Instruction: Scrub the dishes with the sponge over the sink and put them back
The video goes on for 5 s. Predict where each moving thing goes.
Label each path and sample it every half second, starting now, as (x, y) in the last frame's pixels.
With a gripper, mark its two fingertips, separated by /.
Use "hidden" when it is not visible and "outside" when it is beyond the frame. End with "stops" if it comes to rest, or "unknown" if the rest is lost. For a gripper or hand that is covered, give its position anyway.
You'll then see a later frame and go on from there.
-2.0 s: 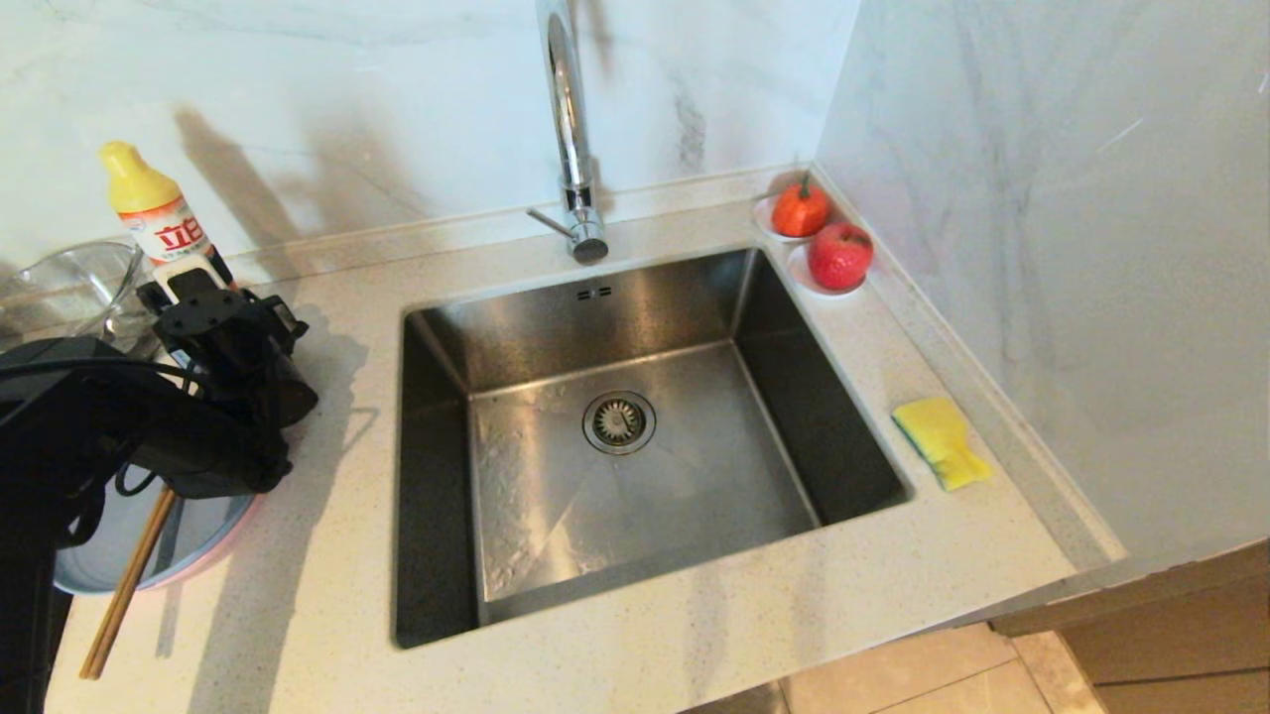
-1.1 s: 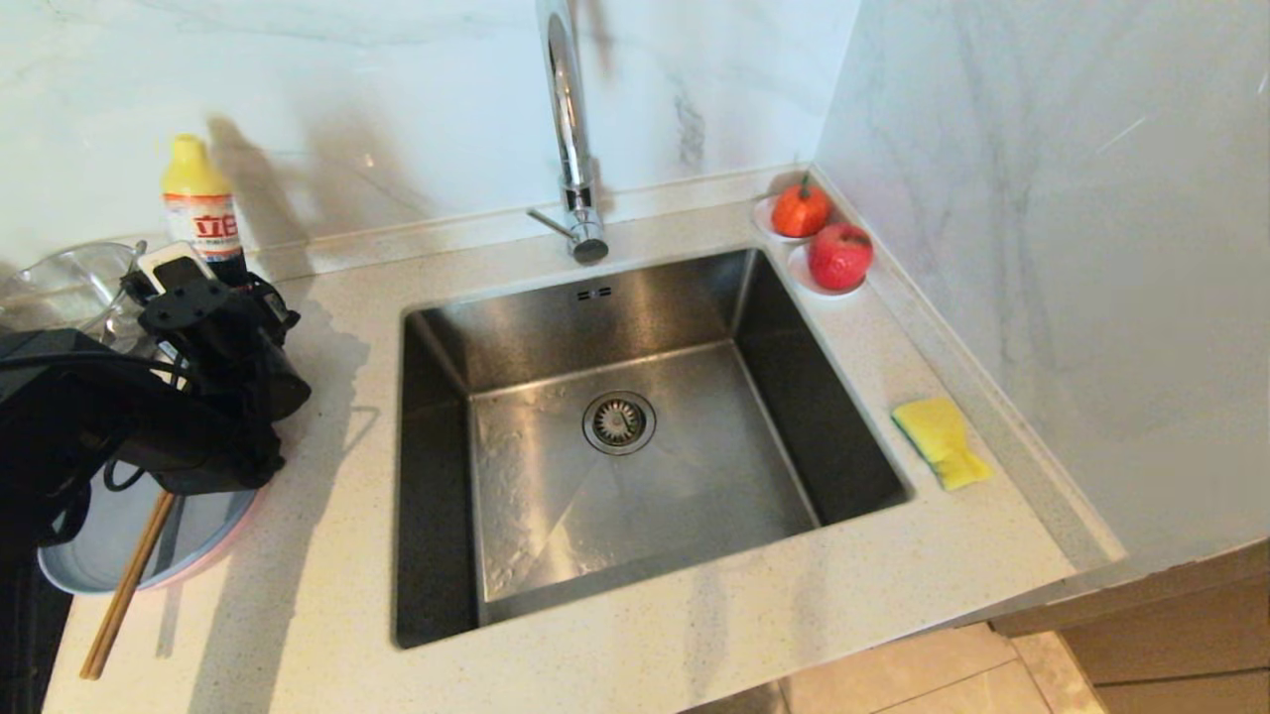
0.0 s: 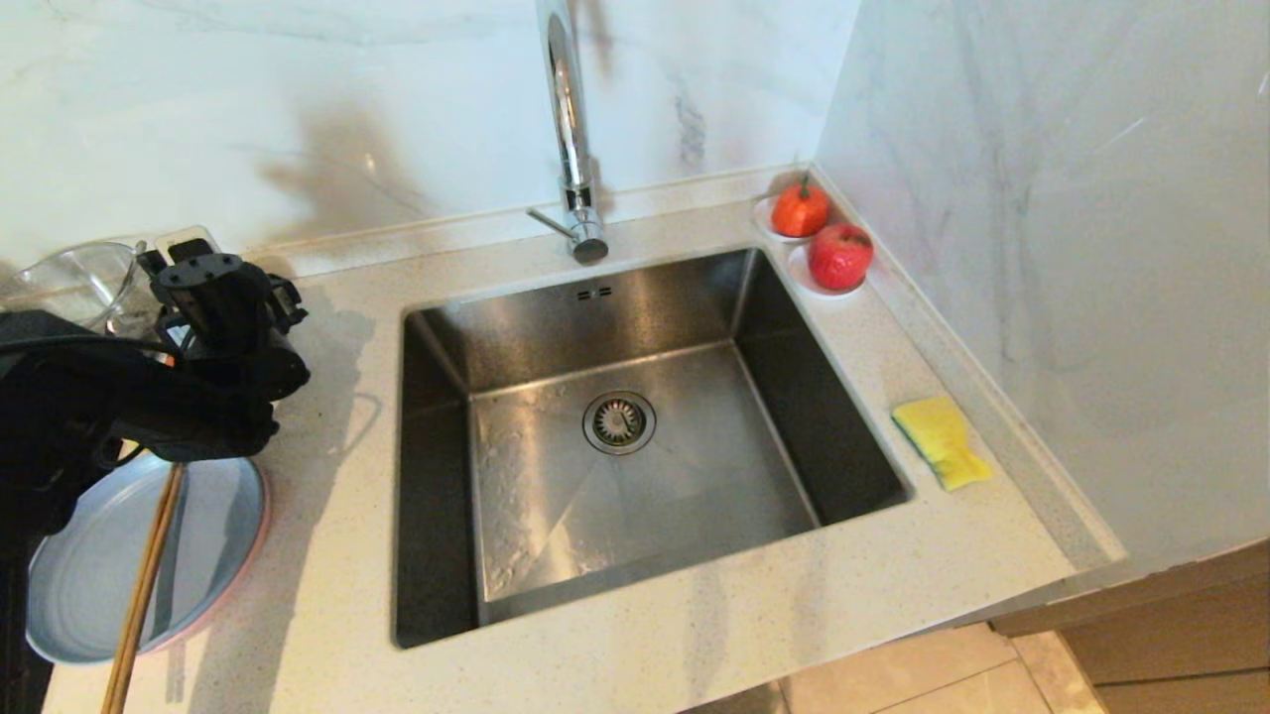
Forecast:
yellow dish soap bottle: (196, 367) (196, 367) (196, 367) (196, 367) (196, 367) (197, 366) (199, 363) (204, 363) (226, 358) (219, 297) (181, 241)
robot's left gripper: (168, 306)/(265, 275) (175, 294)/(279, 274) (177, 308)/(276, 290) (169, 318)/(264, 296) (178, 328)/(269, 306) (189, 335)/(276, 313) (191, 335)/(277, 312) (205, 334)/(278, 313) (229, 327)/(269, 315) (195, 271)/(239, 258) (146, 220)/(195, 206)

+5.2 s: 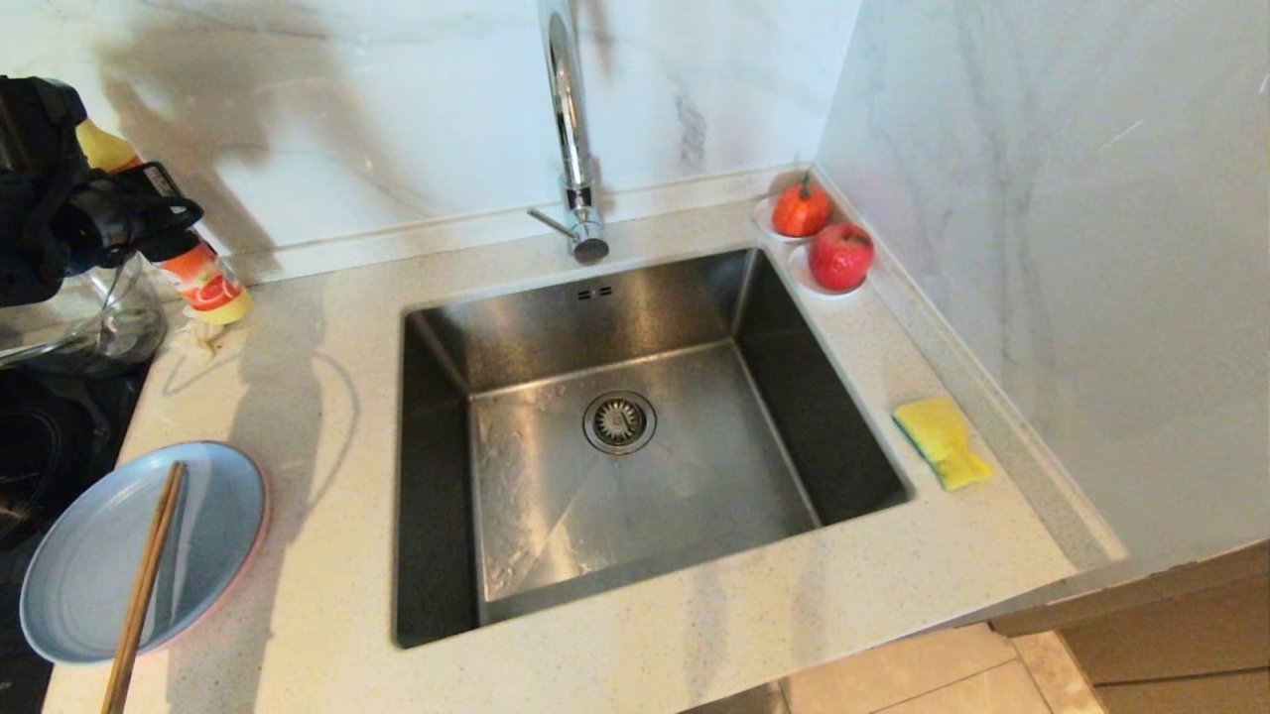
yellow dish soap bottle: (165, 226) (181, 232) (196, 239) stops
robot's left gripper: (111, 202)/(163, 186) (89, 201)/(142, 182) (141, 216)/(188, 194) (145, 215)/(193, 193) (155, 224)/(203, 205) (162, 236)/(210, 218) (147, 239)/(224, 209) (117, 218)/(214, 180) (46, 141)/(162, 94) outside/(27, 18) outside

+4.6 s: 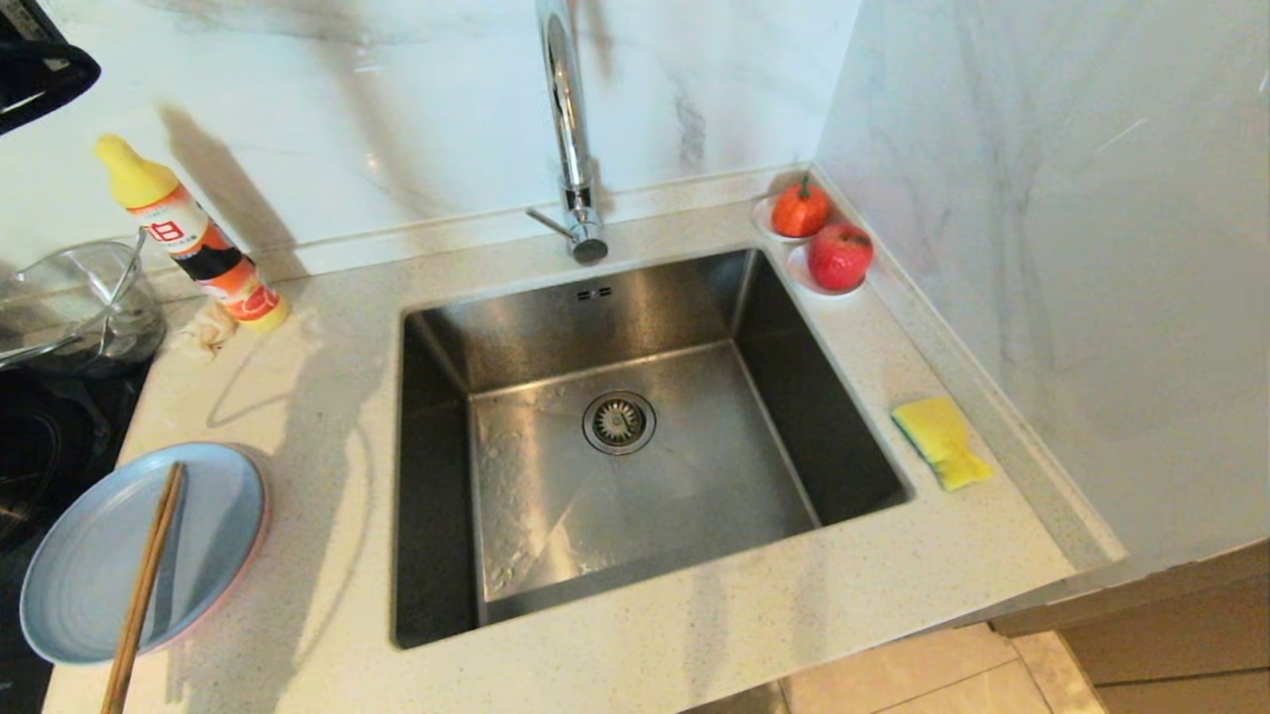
robot's left gripper: (12, 43)/(15, 42) outside outside outside outside outside outside (298, 308)/(299, 308) (438, 256)/(438, 255) (478, 254)/(478, 253) (480, 237)/(480, 236)

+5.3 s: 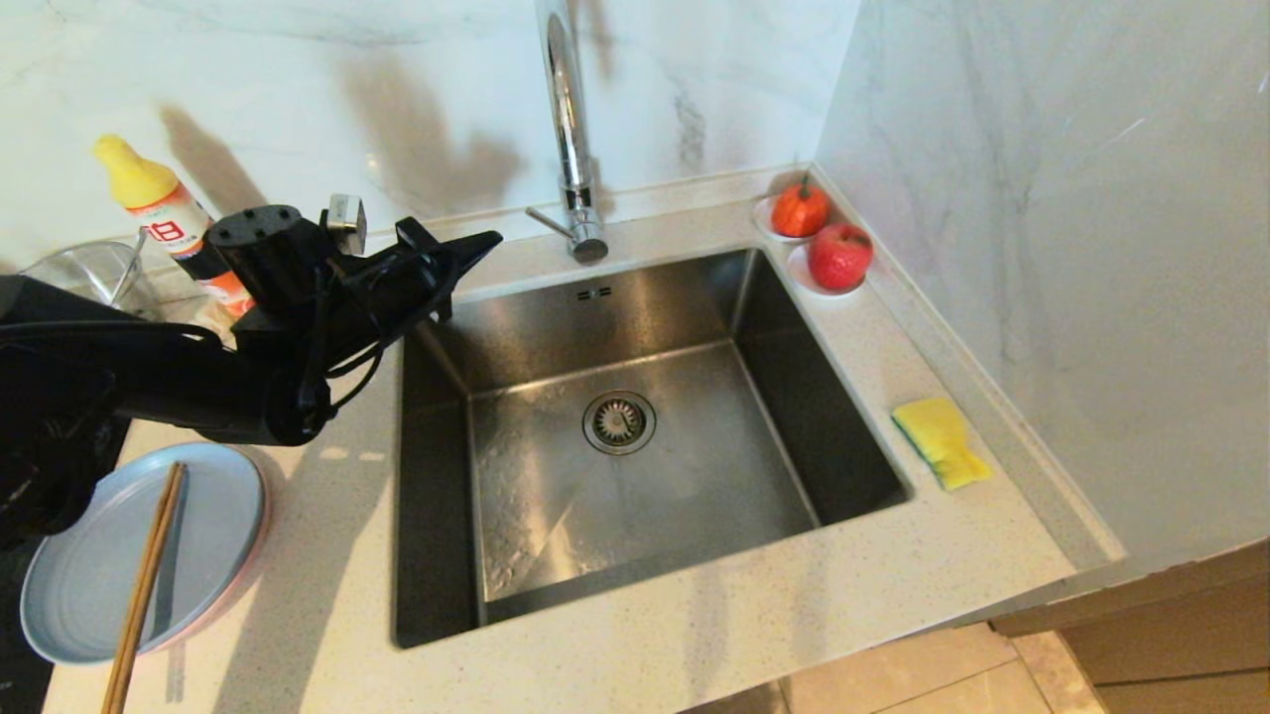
robot's left gripper: (494, 238)/(494, 237) (505, 242)/(505, 242) (508, 237)/(508, 237) (519, 235)/(519, 235) (526, 235)/(526, 234) (535, 246)/(535, 246) (524, 226)/(524, 226) (518, 200)/(518, 199) (519, 212)/(520, 211) (520, 208)/(521, 208) (519, 196)/(520, 196)

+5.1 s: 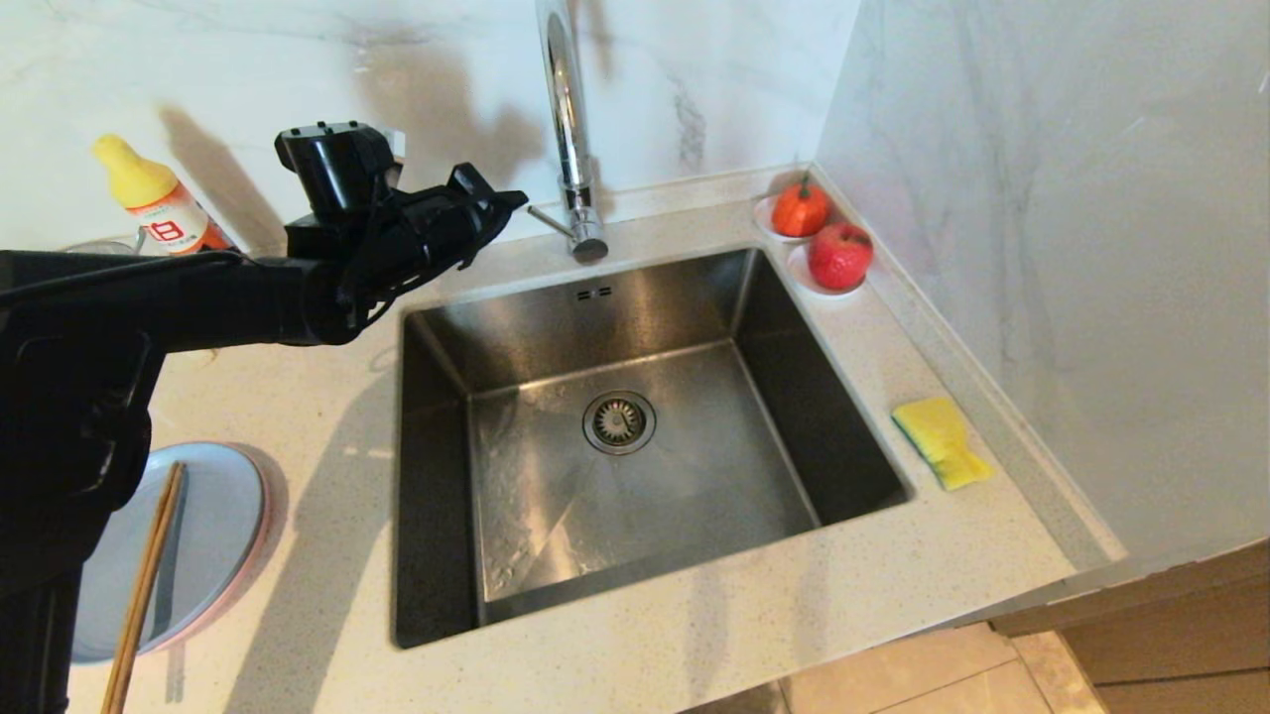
robot's left gripper: (520, 195)/(521, 195) (533, 197)/(534, 197) (538, 210)/(539, 209) (542, 217)/(542, 217) (544, 222)/(545, 221) (488, 169)/(488, 168) (387, 134)/(388, 134) (67, 123)/(68, 122) outside outside outside

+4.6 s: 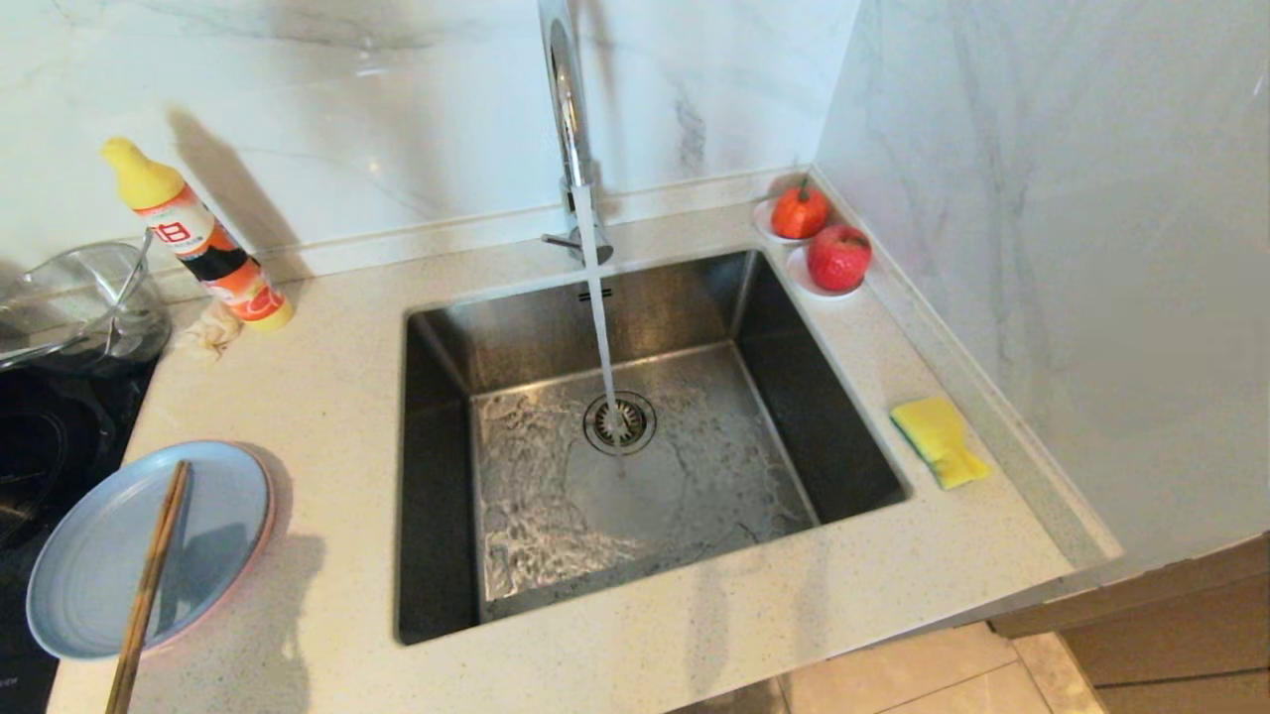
wooden chopsticks: (145, 593) (145, 593) (145, 593) (145, 593) (145, 593) (145, 593) (145, 593) (145, 593) (132, 598) (83, 615) (54, 625)
robot's left gripper: outside outside outside outside outside outside/(154, 712) outside/(163, 691) outside/(166, 684) outside/(163, 681) outside/(116, 712) outside

